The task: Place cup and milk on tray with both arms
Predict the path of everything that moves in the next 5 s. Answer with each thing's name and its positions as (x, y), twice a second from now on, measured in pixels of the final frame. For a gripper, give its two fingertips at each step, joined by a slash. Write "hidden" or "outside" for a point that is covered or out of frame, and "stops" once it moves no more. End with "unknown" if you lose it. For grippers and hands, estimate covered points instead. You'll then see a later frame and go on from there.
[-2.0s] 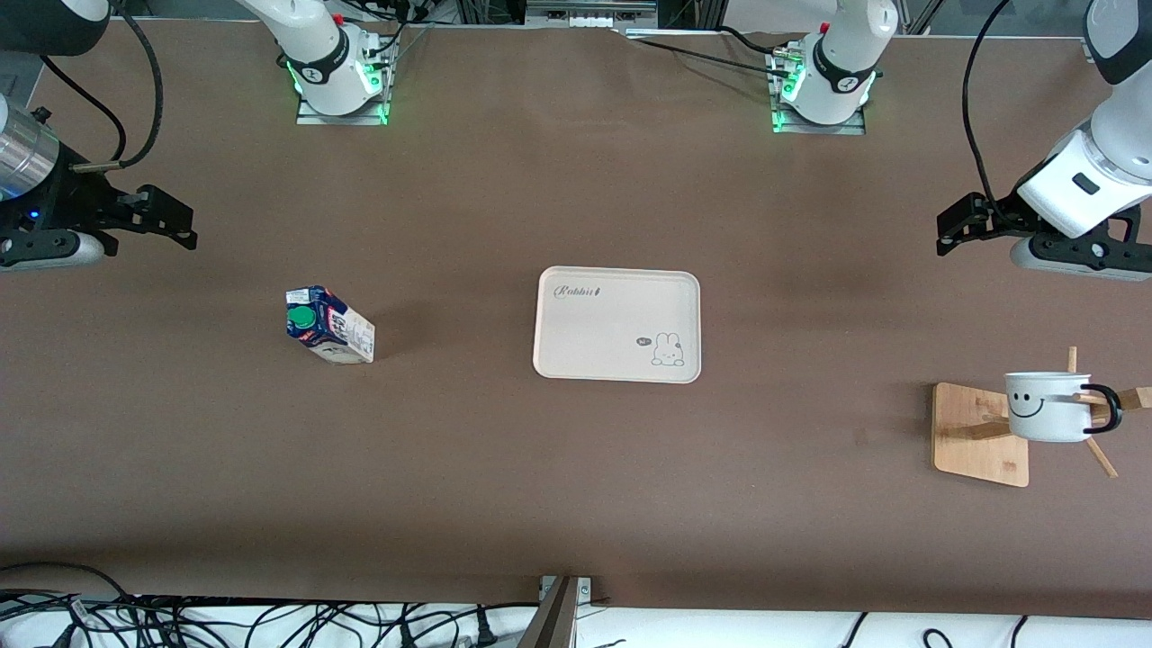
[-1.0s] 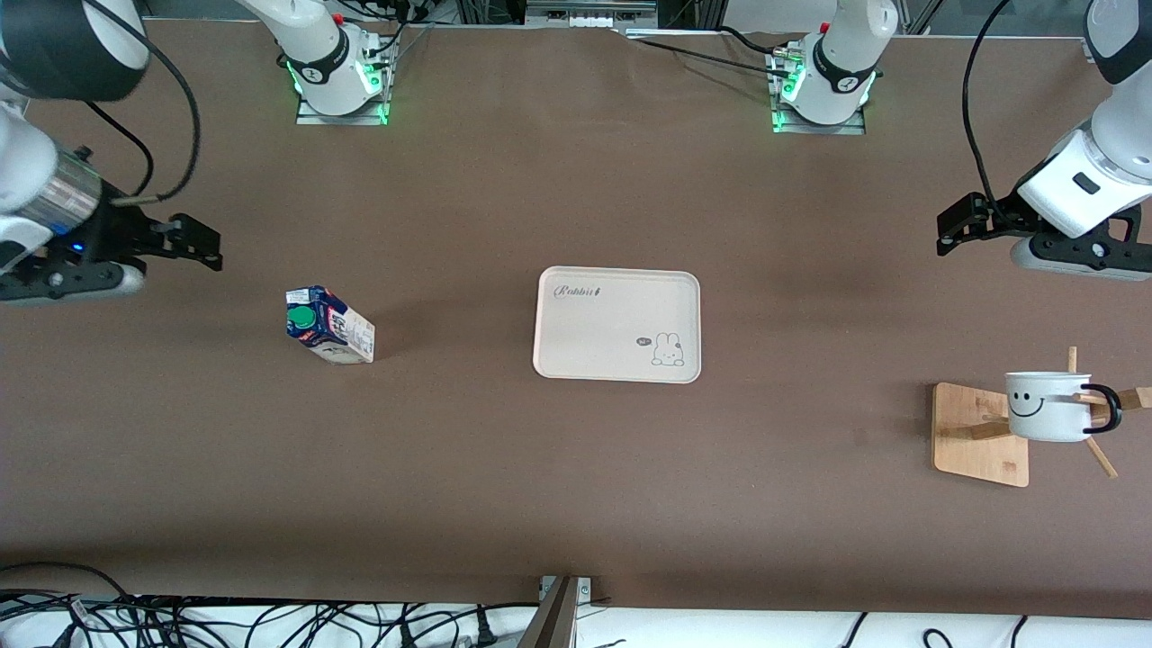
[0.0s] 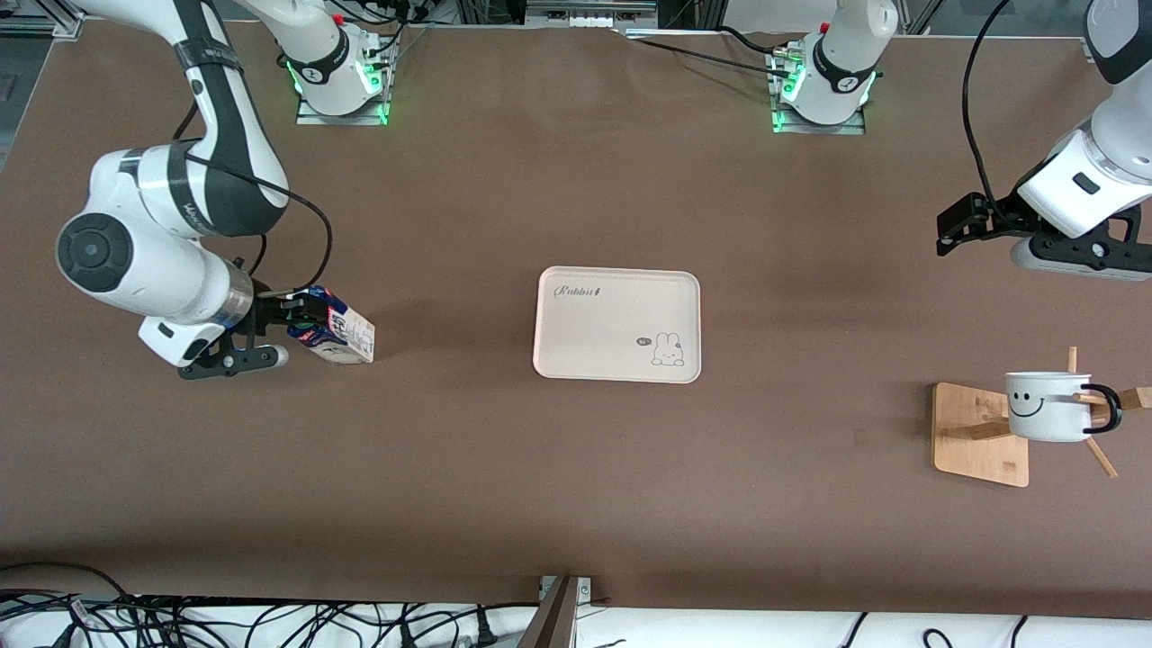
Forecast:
blue and white milk carton: (331, 326) (331, 326) (328, 331) (350, 337) (495, 324) (585, 322) stops
robot's right gripper: (265, 328)/(321, 320) (280, 322)/(331, 314) (299, 320)/(320, 317) (317, 322)/(337, 320) (468, 297)/(488, 296) (573, 303)/(593, 304) (573, 309)/(595, 310) (569, 304)/(623, 311) (451, 319)/(510, 329) (293, 304)/(354, 309) (203, 225)/(269, 224)

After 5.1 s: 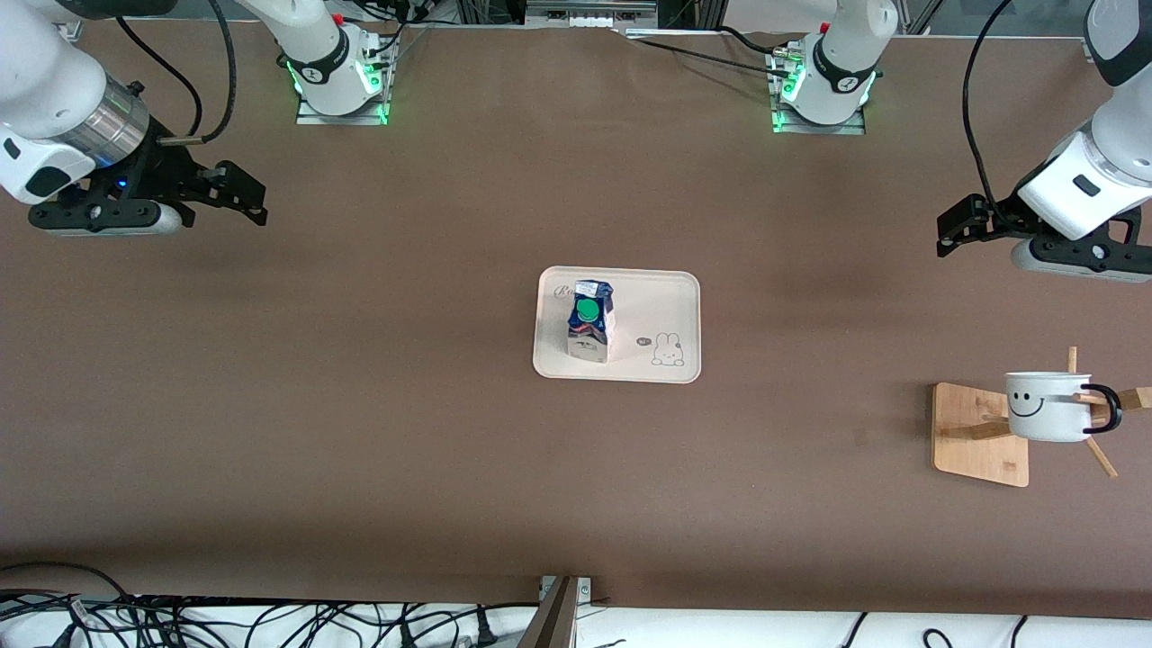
robot's left gripper: (941, 251)/(1011, 259) (941, 251)/(1011, 259) (939, 250)/(1009, 259) (930, 272)/(999, 283) (933, 303)/(1002, 312) (940, 325)/(1006, 324) (979, 328)/(1028, 312) (984, 363)/(1030, 346) (989, 393)/(1035, 376) (989, 398)/(1024, 387) (1001, 399)/(1016, 395)
robot's right gripper: (194, 222)/(260, 220) (189, 233)/(257, 231) (166, 235)/(237, 235) stops

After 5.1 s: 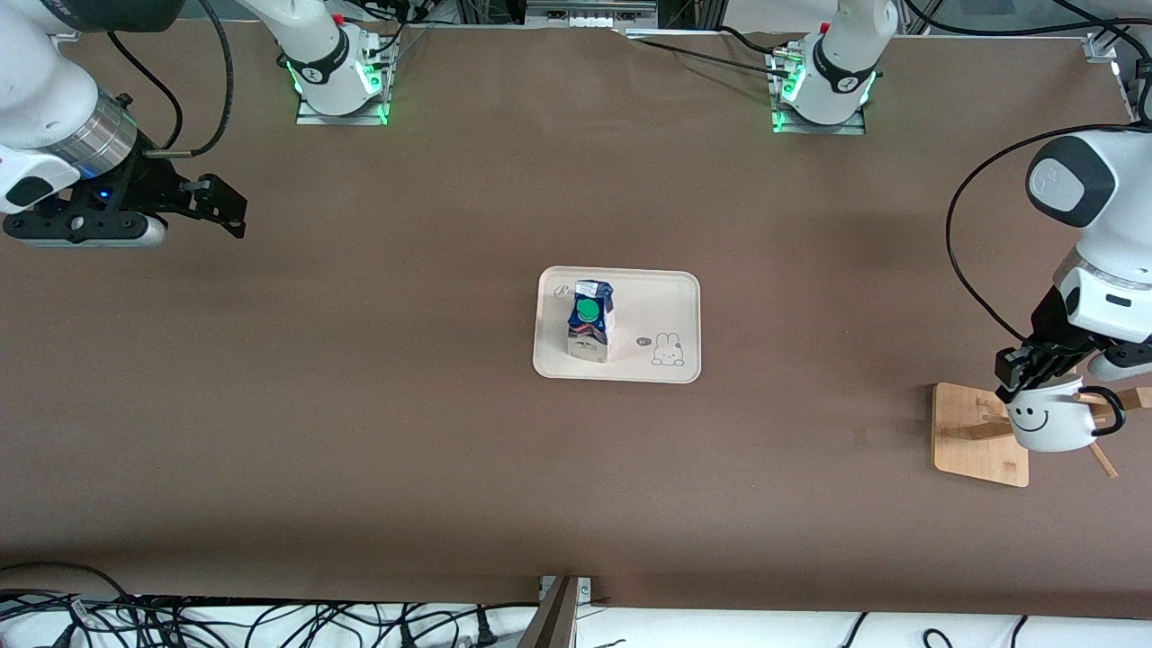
white smiley cup with black handle: (1057, 416) (1057, 412) (1057, 406) (1048, 401) (999, 384) (934, 343) (864, 293) (805, 250) hidden hidden hidden
robot's left gripper: (1002, 399)/(1016, 395) (1005, 398)/(1025, 393) (1010, 395)/(1015, 394) (1003, 387)/(1009, 386) (962, 365)/(969, 365) (911, 301)/(918, 302) (874, 232)/(881, 233) (751, 236)/(757, 238) (673, 281)/(678, 282) (652, 292)/(657, 293) (652, 295)/(657, 295)

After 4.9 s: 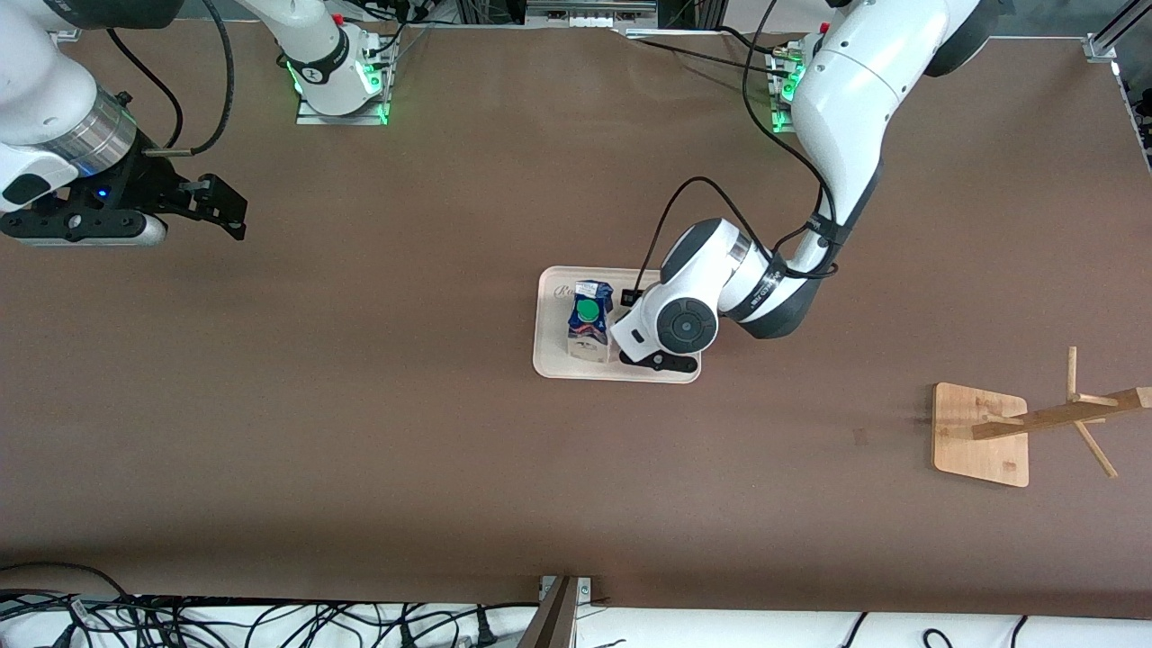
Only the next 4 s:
robot's left gripper: (652, 294)/(656, 295) (649, 297)/(663, 298) (650, 301)/(696, 302) (698, 290)/(755, 288) (835, 288)/(902, 288) (916, 293)/(990, 290) (957, 257)/(1033, 253) (967, 252)/(1040, 256) (957, 246)/(1030, 252)

